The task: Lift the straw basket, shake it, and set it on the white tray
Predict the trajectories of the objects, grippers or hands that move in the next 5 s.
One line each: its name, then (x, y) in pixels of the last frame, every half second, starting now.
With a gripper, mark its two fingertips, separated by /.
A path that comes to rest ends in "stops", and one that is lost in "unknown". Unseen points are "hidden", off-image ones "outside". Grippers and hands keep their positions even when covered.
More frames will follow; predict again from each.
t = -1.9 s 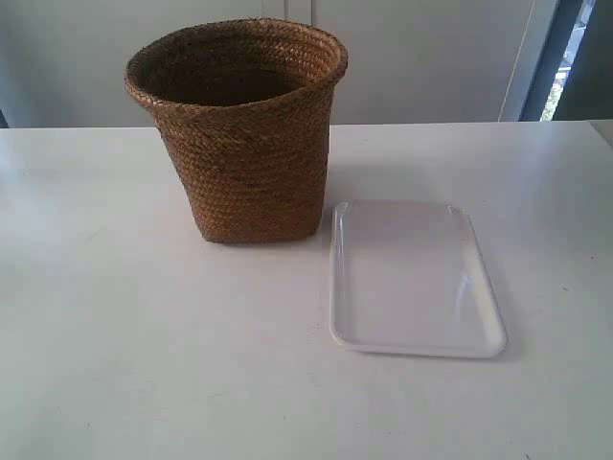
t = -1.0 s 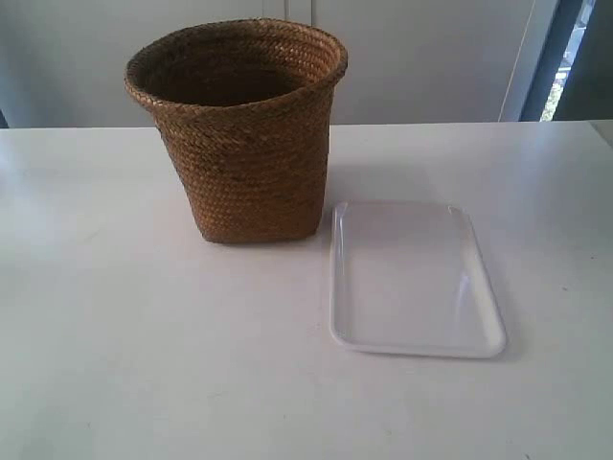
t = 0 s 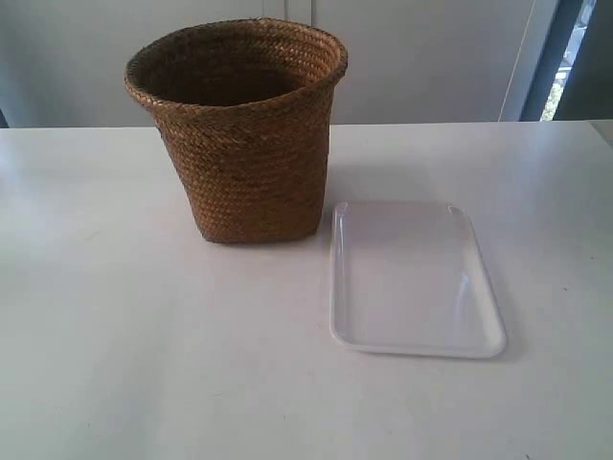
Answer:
robot's left gripper: outside outside outside outside outside outside (11, 76)/(15, 75) (20, 79)/(24, 78) (40, 45)/(47, 43) (72, 54)/(104, 44) (96, 52)/(132, 37)
robot's right gripper: outside outside outside outside (599, 144)/(599, 144) (531, 63)/(531, 63) (491, 20)/(491, 20) (468, 11)/(480, 14) (420, 4)/(459, 20) outside/(431, 12) outside/(409, 11)

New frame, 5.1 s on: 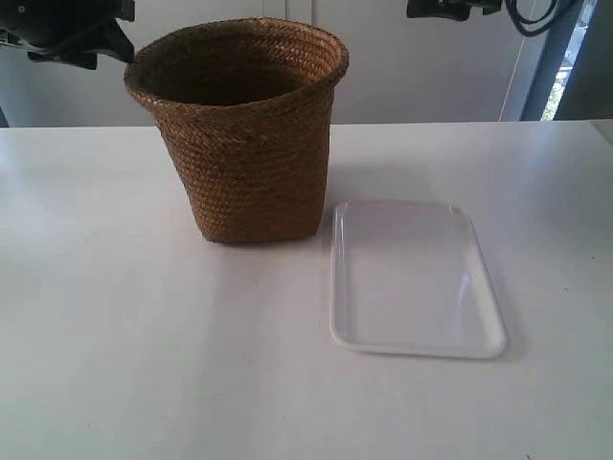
straw basket: (243, 128) (243, 128) (243, 128) (243, 128) (243, 129) (243, 129) (243, 129) (243, 129) (244, 120) (241, 117) (238, 115)
robot's left gripper: (97, 59)/(140, 43) (97, 46)/(142, 28) (98, 52)/(143, 34) (99, 57)/(145, 40) (111, 81)/(155, 65) (118, 82)/(161, 66) (131, 92)/(171, 76) (150, 88)/(172, 77) (158, 76)/(171, 69) (148, 65)/(162, 60) (146, 64)/(162, 59)
robot's right gripper: outside/(405, 8) outside/(396, 18) (353, 7)/(398, 28) (316, 33)/(365, 53) (318, 48)/(370, 65) (310, 63)/(360, 81) (306, 71)/(355, 89) (315, 78)/(338, 89) (315, 68)/(339, 72) (314, 58)/(340, 62) (328, 60)/(355, 63)

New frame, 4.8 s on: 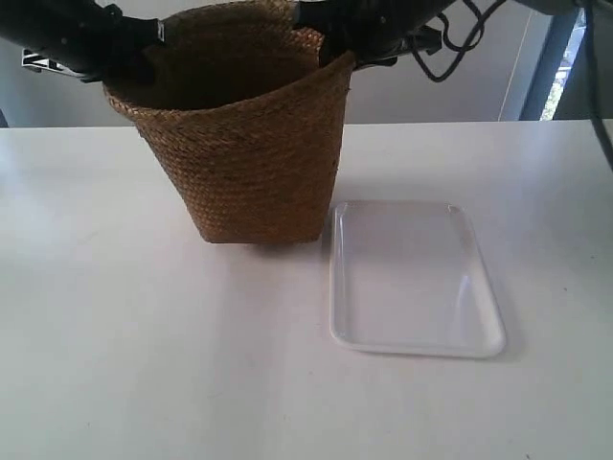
straw basket: (239, 119) (237, 110) (216, 128) (210, 147) (203, 175) (203, 195) (210, 197) (210, 214) (205, 220) stops
red cylinder: hidden hidden hidden hidden hidden (241, 264) (243, 266) (242, 281) (237, 286) stops
red cylinder: hidden hidden hidden hidden hidden (293, 262) (294, 266) (293, 283) (288, 288) (288, 287) (294, 288)
red cylinder: hidden hidden hidden hidden hidden hidden (260, 312) (259, 328) (255, 334) stops
red cylinder: hidden hidden hidden hidden hidden hidden (204, 303) (202, 317) (196, 322) stops
thin red cylinder: hidden hidden hidden hidden hidden (200, 271) (199, 270) (198, 283) (193, 287) stops
robot's left gripper: (144, 72)/(159, 66) (135, 51)/(151, 45) (87, 66)/(105, 59) (72, 85)/(91, 77) (47, 118)/(66, 109) (85, 126)/(103, 119) (98, 146)/(117, 141) (99, 143)/(118, 140) (97, 151)/(116, 147) (93, 166)/(112, 163) (90, 166)/(109, 163)
robot's right gripper: (323, 60)/(349, 64) (320, 50)/(349, 53) (323, 77)/(355, 79) (324, 95)/(358, 95) (335, 124)/(369, 122) (311, 169)/(344, 161) (311, 188)/(344, 179) (305, 207)/(337, 197) (309, 220)/(342, 208) (322, 230)/(355, 217) (322, 227)/(355, 215)

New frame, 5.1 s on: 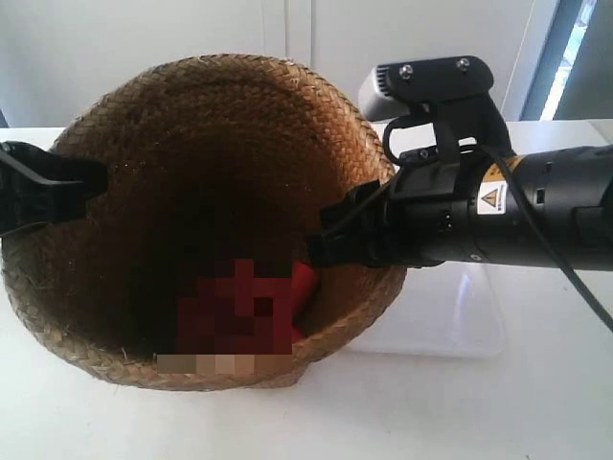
straw basket: (203, 224) (205, 230) (200, 226) (195, 236) (202, 241) (195, 228) (188, 216) (182, 224) (175, 233) (162, 184) (168, 148)
red cylinder: (235, 290) (237, 296) (236, 287) (228, 296) (233, 304) (227, 302) (222, 300) (197, 302) (199, 319) (187, 286) (221, 220)
red cylinder: (295, 288) (297, 294) (293, 286) (281, 295) (292, 302) (283, 310) (273, 318) (280, 307) (252, 303) (227, 276) (265, 214)
red cylinder: (259, 338) (260, 344) (257, 337) (248, 346) (254, 353) (241, 348) (228, 343) (225, 341) (213, 349) (233, 316) (255, 263)
red cylinder: (199, 327) (201, 332) (196, 326) (188, 333) (193, 339) (184, 337) (174, 335) (161, 335) (157, 334) (154, 309) (183, 253)
thin red cylinder: (194, 292) (196, 298) (193, 290) (183, 298) (190, 306) (187, 303) (185, 300) (181, 294) (201, 331) (144, 277) (178, 215)
robot's left gripper: (89, 163)/(108, 161) (89, 165)/(108, 162) (78, 166)/(97, 164) (81, 171)/(100, 168) (91, 180)/(110, 177) (86, 151)/(105, 148) (74, 142)/(94, 140) (70, 153)/(90, 149) (63, 154)/(83, 151) (38, 89)/(57, 83) (44, 125)/(63, 121)
robot's right gripper: (320, 222)/(353, 211) (320, 220)/(353, 209) (321, 221)/(354, 209) (315, 236)/(347, 225) (318, 245)/(350, 233) (302, 216)/(336, 205) (298, 221)/(333, 210) (278, 222)/(313, 210) (278, 231)/(313, 218) (264, 190)/(303, 180) (261, 218)/(297, 207)

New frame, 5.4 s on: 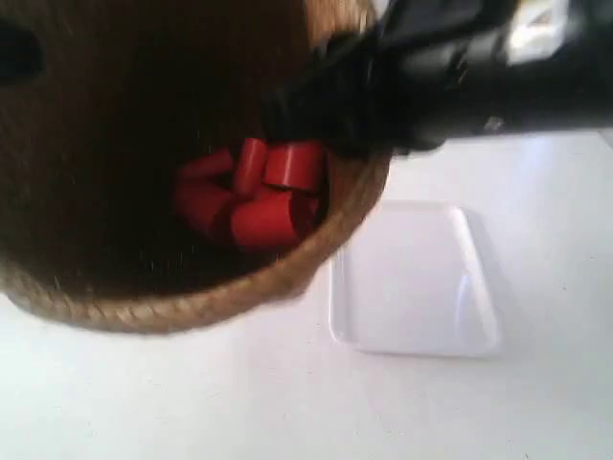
straw basket: (172, 120) (165, 195) (155, 204) (162, 208) (170, 213) (174, 221) (172, 225) (177, 186) (179, 204) (178, 226) (182, 38)
red cylinder: (249, 167) (203, 283) (194, 301) (204, 300) (215, 299) (221, 303) (219, 304) (230, 245) (238, 274) (244, 310) (275, 150)
red cylinder: (295, 165) (246, 273) (240, 297) (252, 300) (264, 301) (270, 307) (265, 305) (276, 240) (274, 252) (272, 271) (300, 100)
red cylinder: (272, 220) (239, 319) (213, 340) (217, 344) (227, 347) (233, 352) (233, 353) (257, 295) (255, 312) (251, 334) (280, 183)
red cylinder: (206, 208) (164, 305) (147, 331) (159, 333) (175, 333) (187, 337) (185, 340) (199, 294) (199, 318) (198, 346) (216, 199)
thin red cylinder: (205, 166) (176, 276) (171, 293) (183, 295) (194, 297) (200, 302) (198, 303) (209, 242) (203, 267) (197, 298) (215, 146)
robot's left gripper: (38, 74)/(57, 68) (43, 101)/(62, 97) (37, 122)/(57, 120) (34, 125)/(54, 122) (60, 119)/(79, 116) (68, 147)/(87, 145) (70, 166)/(89, 165) (45, 81)/(65, 78) (59, 101)/(78, 99) (76, 152)/(95, 151) outside
robot's right gripper: (270, 151)/(310, 139) (266, 203)/(303, 190) (261, 222)/(298, 208) (271, 234)/(308, 220) (269, 228)/(305, 215) (275, 236)/(309, 223) (277, 246)/(311, 234) (293, 164)/(330, 155) (297, 203)/(333, 193) (294, 238)/(328, 226) (306, 85)/(348, 76)

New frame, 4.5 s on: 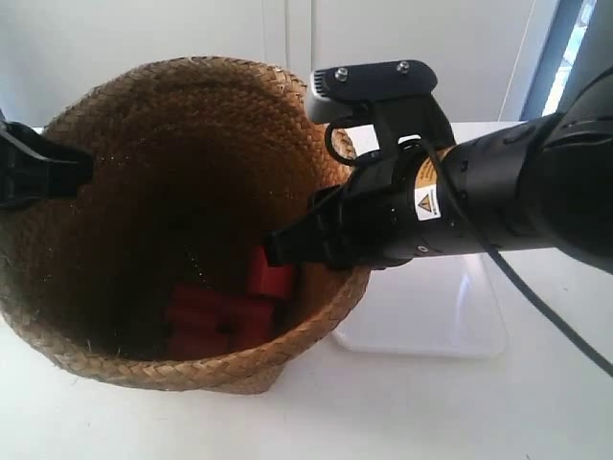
straw basket: (178, 226) (182, 38) (186, 74) (190, 110) (193, 146) (252, 131) (361, 126) (415, 150) (420, 170) stops
red cylinder: (244, 310) (275, 150) (257, 177) (238, 203) (220, 230) (213, 236) hidden hidden hidden hidden hidden
red cylinder: (272, 271) (300, 100) (287, 150) (274, 199) (261, 249) (261, 244) hidden hidden hidden hidden hidden
red cylinder: (251, 334) (280, 183) hidden hidden hidden (287, 251) hidden hidden hidden hidden hidden
red cylinder: (198, 346) (216, 199) (215, 221) (213, 242) (211, 264) (226, 261) hidden hidden hidden hidden hidden
thin red cylinder: (197, 298) (215, 146) hidden hidden hidden hidden hidden hidden hidden hidden hidden
robot's left gripper: (76, 152)/(95, 151) outside (44, 116)/(64, 112) (21, 12)/(40, 4) (76, 73)/(94, 68) (119, 41)/(135, 32) (266, 72)/(281, 62) (313, 117)/(328, 108) (315, 127)/(330, 119) stops
robot's right gripper: (294, 238)/(328, 226) (306, 85)/(348, 76) (309, 177)/(346, 168) (300, 66)/(343, 60) (302, 131)/(339, 123) (382, 84)/(420, 78) (464, 92)/(500, 83) (519, 112)/(554, 104) (514, 137)/(549, 130) (524, 141)/(559, 132) (524, 141)/(559, 132)

